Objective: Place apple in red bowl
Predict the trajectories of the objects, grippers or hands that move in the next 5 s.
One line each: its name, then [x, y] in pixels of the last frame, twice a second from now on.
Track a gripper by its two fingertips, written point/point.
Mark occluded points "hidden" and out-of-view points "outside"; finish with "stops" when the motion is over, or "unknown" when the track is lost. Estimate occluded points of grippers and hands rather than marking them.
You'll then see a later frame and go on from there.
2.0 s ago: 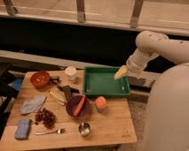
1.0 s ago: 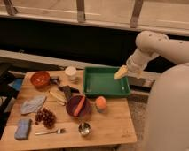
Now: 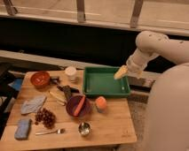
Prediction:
orange-red apple: [101, 102] [101, 102] [101, 102] [101, 102] [101, 102] [101, 102] [101, 102] [101, 102] [101, 102] [101, 102] [104, 93]
robot's right gripper: [119, 78]/[138, 77] [112, 78]/[131, 75] [94, 83]/[113, 77] [91, 86]/[110, 78] [98, 96]/[118, 91] [100, 103]/[120, 100] [95, 102]/[114, 101] [91, 101]/[110, 99] [93, 103]/[107, 101] [101, 101]/[103, 101] [104, 92]/[106, 92]

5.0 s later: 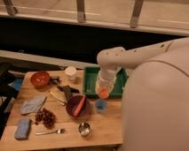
orange-red apple: [104, 93] [97, 75] [96, 74] [86, 71] [71, 67] [69, 67] [65, 66] [51, 67] [40, 68] [38, 69] [45, 74]
robot's right gripper: [104, 92]/[106, 92] [99, 73]/[100, 73] [97, 71]/[98, 71] [93, 69]/[94, 68] [73, 65]/[75, 65] [70, 65]/[71, 65] [69, 64]/[70, 64] [52, 63]/[53, 63] [39, 66]/[40, 66] [39, 66]/[40, 66] [48, 71]/[49, 71]

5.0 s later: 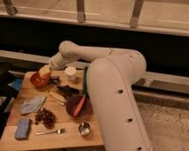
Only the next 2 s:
orange-red apple: [45, 74] [45, 74] [42, 75] [40, 76] [38, 76]
robot's right gripper: [48, 71]/[49, 71] [48, 70]/[49, 70] [43, 72]/[43, 71] [38, 74]/[43, 72] [35, 74]/[44, 70]

